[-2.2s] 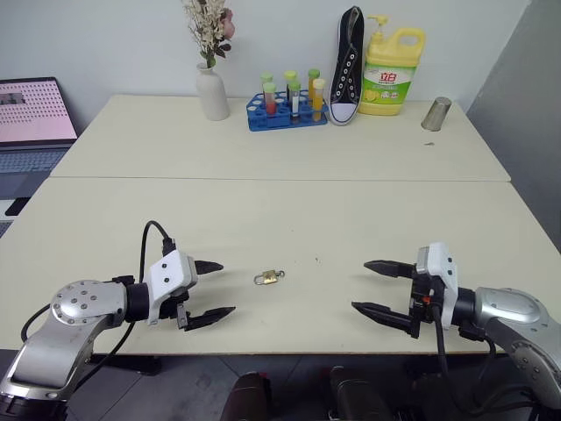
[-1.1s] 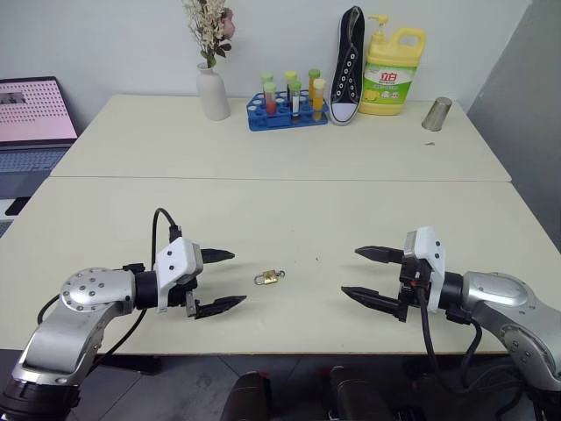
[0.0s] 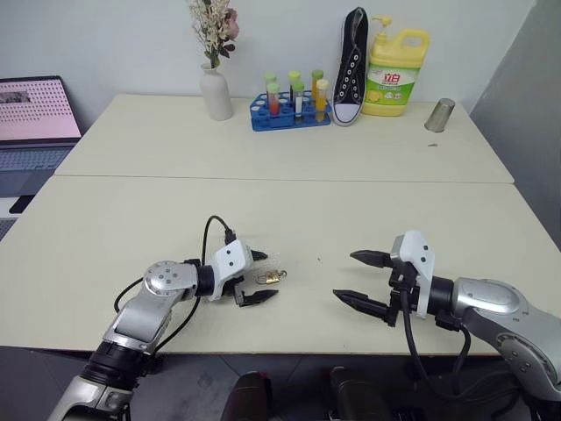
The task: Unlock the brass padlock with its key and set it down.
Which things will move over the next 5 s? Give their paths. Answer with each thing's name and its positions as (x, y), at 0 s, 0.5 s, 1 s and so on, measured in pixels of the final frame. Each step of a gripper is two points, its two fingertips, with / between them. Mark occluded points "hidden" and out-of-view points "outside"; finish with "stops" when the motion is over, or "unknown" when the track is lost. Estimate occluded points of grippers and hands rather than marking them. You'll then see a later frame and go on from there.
brass padlock: (269, 278) (270, 278) (285, 246) (295, 239) (301, 239) (302, 239) (302, 239) (303, 242) (302, 243) (302, 241) (304, 238)
small metal key: (282, 274) (284, 275) (300, 245) (310, 238) (317, 240) (318, 240) (318, 240) (319, 243) (318, 244) (318, 242) (319, 239)
left gripper: (268, 256)/(279, 291) (277, 272)/(280, 284) (294, 239)/(295, 253) (304, 231)/(304, 245) (311, 232)/(311, 245) (311, 231)/(311, 244) (312, 231)/(311, 245) (312, 234)/(311, 247) (311, 235)/(310, 247) (312, 233)/(310, 246) (313, 231)/(312, 244)
right gripper: (350, 255)/(332, 291) (349, 255)/(331, 292) (360, 247)/(341, 282) (350, 238)/(331, 270) (333, 229)/(315, 257) (324, 232)/(312, 251) (318, 238)/(314, 243) (316, 242)/(315, 243) (314, 244)/(313, 244) (319, 237)/(311, 249) (320, 230)/(307, 251)

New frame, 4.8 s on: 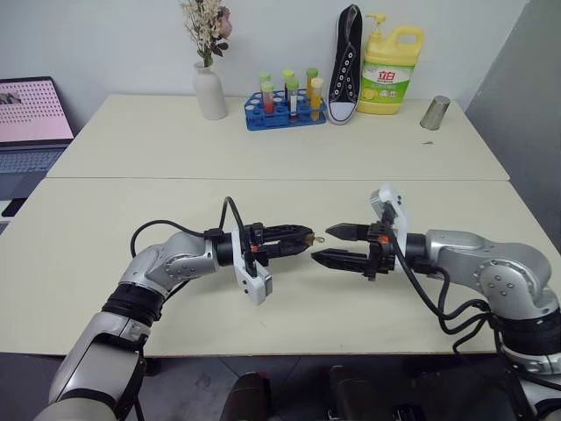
brass padlock: (303, 239) (304, 238) (304, 238) (305, 237) (306, 235) (304, 236) (304, 235) (309, 232) (311, 234) (312, 238) (315, 252)
small metal key: (318, 239) (319, 239) (319, 239) (320, 239) (322, 239) (322, 239) (322, 238) (325, 238) (325, 240) (327, 245) (327, 258)
left gripper: (313, 231)/(311, 244) (314, 231)/(312, 244) (314, 231)/(311, 244) (299, 213)/(300, 227) (280, 190)/(287, 207) (308, 225)/(305, 229) (305, 238)/(303, 241) (304, 233)/(303, 237) (304, 221)/(302, 224) (281, 219)/(280, 230) (274, 243)/(275, 283)
right gripper: (325, 231)/(310, 254) (313, 228)/(302, 246) (310, 233)/(305, 240) (311, 234)/(307, 240) (314, 234)/(309, 239) (314, 235)/(309, 241) (316, 232)/(310, 240) (317, 232)/(313, 239) (318, 235)/(313, 242) (320, 241)/(316, 247) (322, 254)/(318, 259)

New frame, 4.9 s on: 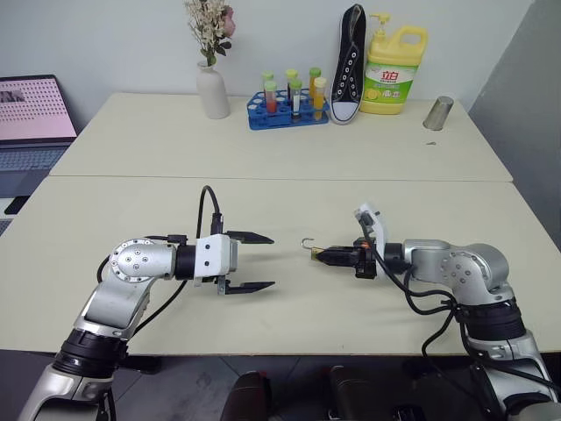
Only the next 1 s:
brass padlock: (314, 250) (319, 258) (323, 267)
small metal key: (326, 256) (331, 265) (336, 275)
right gripper: (318, 253)/(316, 256) (337, 260)/(328, 273) (357, 267)/(340, 289)

